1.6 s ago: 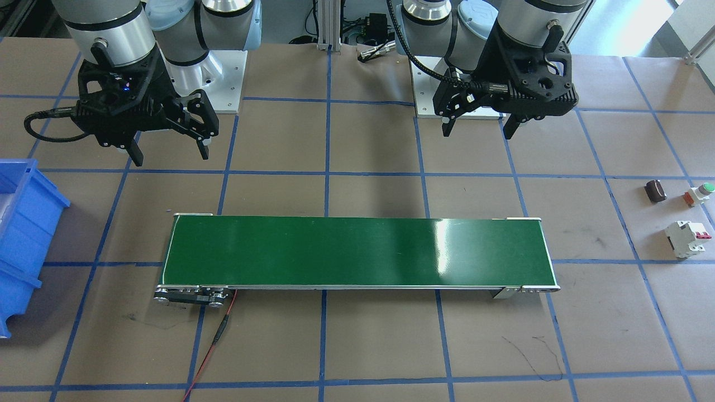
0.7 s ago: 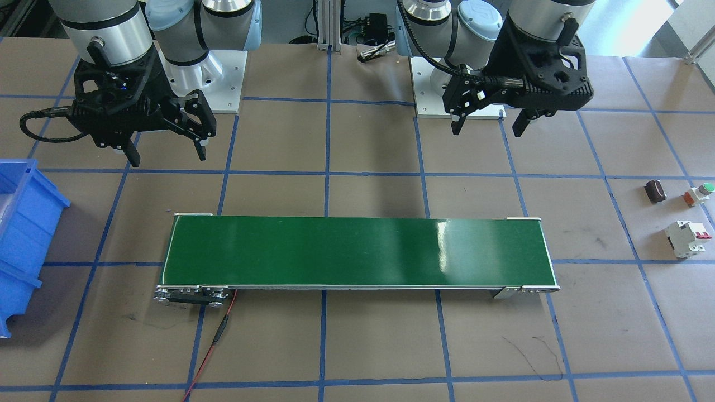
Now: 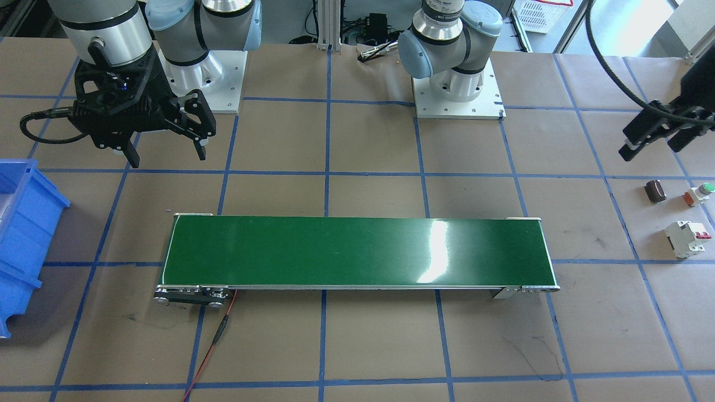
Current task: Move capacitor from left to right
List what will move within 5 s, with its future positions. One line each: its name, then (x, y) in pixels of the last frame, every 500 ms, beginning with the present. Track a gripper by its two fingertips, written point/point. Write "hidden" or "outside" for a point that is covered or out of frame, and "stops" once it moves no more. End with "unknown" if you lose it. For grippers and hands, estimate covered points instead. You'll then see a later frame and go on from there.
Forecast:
dark cylindrical capacitor: (656, 191) (656, 191) (656, 191) (656, 191) (656, 191) (656, 191) (656, 191) (653, 192) (623, 205) (592, 217) (560, 233)
robot's left gripper: (670, 149)/(625, 158) outside/(702, 164) outside/(686, 168) (700, 174)/(667, 179) (683, 181)/(653, 186) (675, 186)/(645, 190) (663, 188)/(643, 191) (660, 185)/(649, 187) (666, 168)/(654, 170) (616, 201)/(602, 203) (557, 226)/(542, 227)

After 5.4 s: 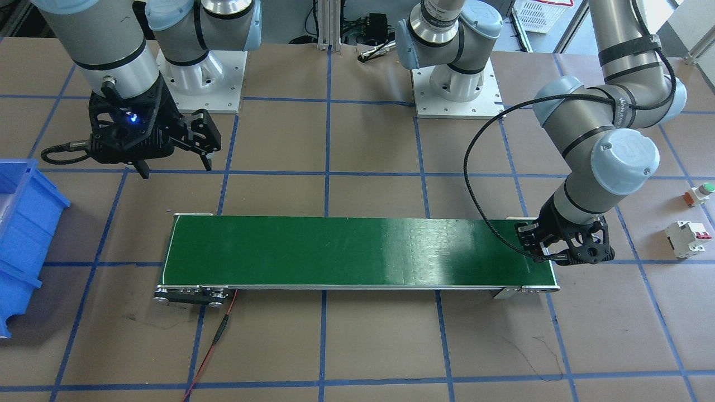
dark cylindrical capacitor: (534, 250) (527, 252) (520, 256) (504, 256) (486, 255) (468, 254) (450, 254) (432, 253) (412, 253) (393, 253) (374, 252)
robot's left gripper: (541, 244)/(526, 245) (532, 245)/(517, 246) (529, 245)/(513, 246) (524, 248)/(500, 249) (505, 237)/(464, 240) (496, 183)/(447, 182) (510, 147)/(455, 145) (514, 144)/(458, 142) (511, 139)/(455, 136) stops
robot's right gripper: (208, 167)/(151, 174) (218, 178)/(164, 186) (238, 197)/(189, 207) (246, 215)/(200, 223) (251, 220)/(206, 229) (259, 227)/(215, 236) (260, 235)/(216, 244) (262, 235)/(219, 243) (262, 235)/(220, 243) (265, 243)/(222, 249) (272, 245)/(231, 250)

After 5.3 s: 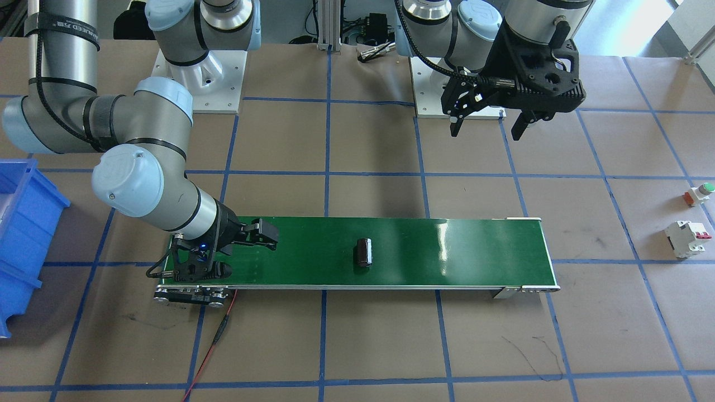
dark cylindrical capacitor: (364, 252) (343, 252) (322, 251) (303, 252) (284, 252) (264, 254) (244, 257) (166, 239) (79, 219) hidden hidden
robot's right gripper: (274, 245)/(233, 249) (275, 244)/(235, 249) (276, 240)/(236, 244) (276, 240)/(236, 244) (276, 240)/(236, 244) (276, 243)/(239, 246) (254, 250)/(240, 251) (222, 240)/(207, 241) (121, 210)/(102, 212) outside outside

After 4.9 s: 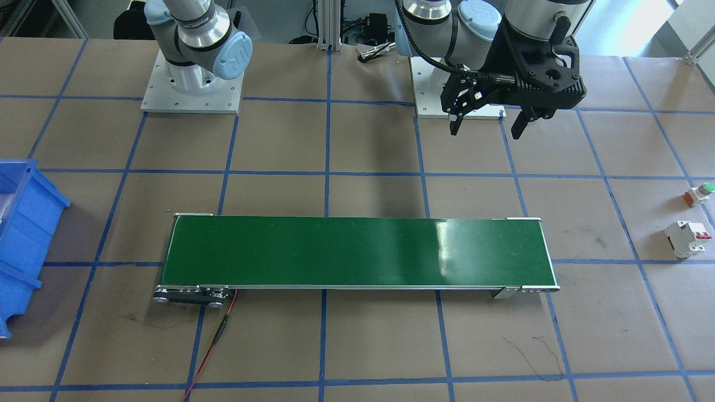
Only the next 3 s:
robot's right gripper: outside outside outside outside outside outside (20, 154)/outside

